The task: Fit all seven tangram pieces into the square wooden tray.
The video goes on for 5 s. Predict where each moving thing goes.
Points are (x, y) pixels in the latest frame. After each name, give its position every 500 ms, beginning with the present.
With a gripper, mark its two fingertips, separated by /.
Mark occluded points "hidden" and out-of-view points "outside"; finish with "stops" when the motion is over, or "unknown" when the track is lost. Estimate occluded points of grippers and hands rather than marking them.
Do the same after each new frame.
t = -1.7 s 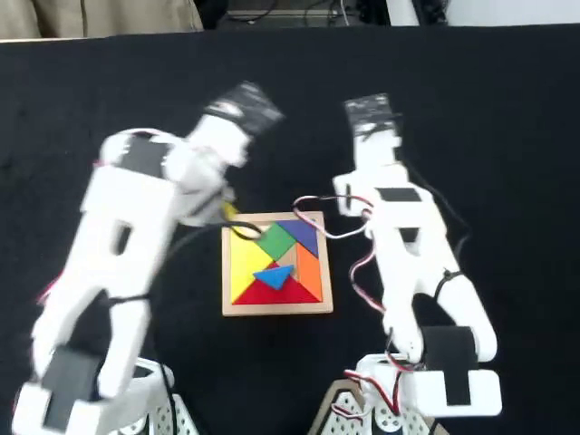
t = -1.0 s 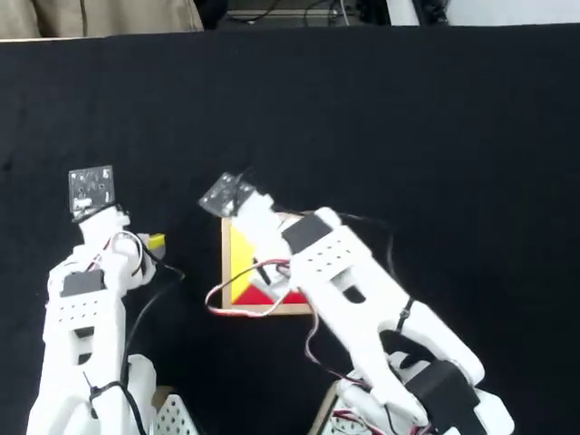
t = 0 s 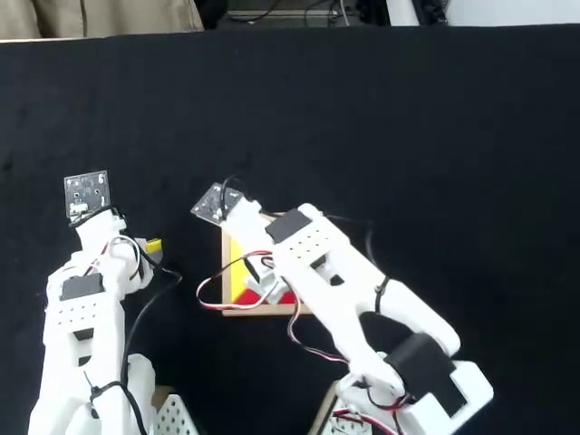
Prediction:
left gripper: (118, 250)/(161, 240) (118, 250)/(161, 240) (118, 250)/(161, 240) (118, 250)/(161, 240) (118, 250)/(160, 239) (118, 250)/(160, 239) (118, 249)/(160, 237) (126, 240)/(174, 232) (73, 167)/(143, 158) (82, 184)/(147, 175) (111, 227)/(164, 218)
right gripper: (272, 277)/(278, 272) (260, 259)/(266, 254) (254, 247)/(260, 242) (253, 240)/(259, 235) (252, 232)/(258, 227) (256, 228)/(262, 224) (255, 222)/(262, 217) (347, 186)/(356, 183) (386, 146)/(394, 144) (389, 163)/(409, 160) (388, 193)/(424, 188)

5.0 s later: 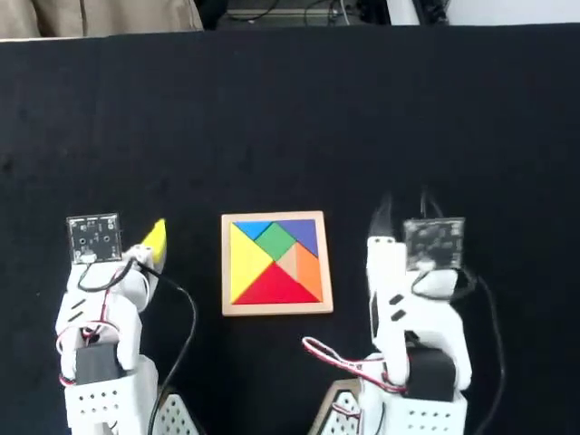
left gripper: (111, 227)/(164, 218) (125, 270)/(172, 265) (148, 286)/(194, 288) stops
right gripper: (388, 193)/(424, 188) (384, 255)/(408, 255) (378, 290)/(387, 289) stops

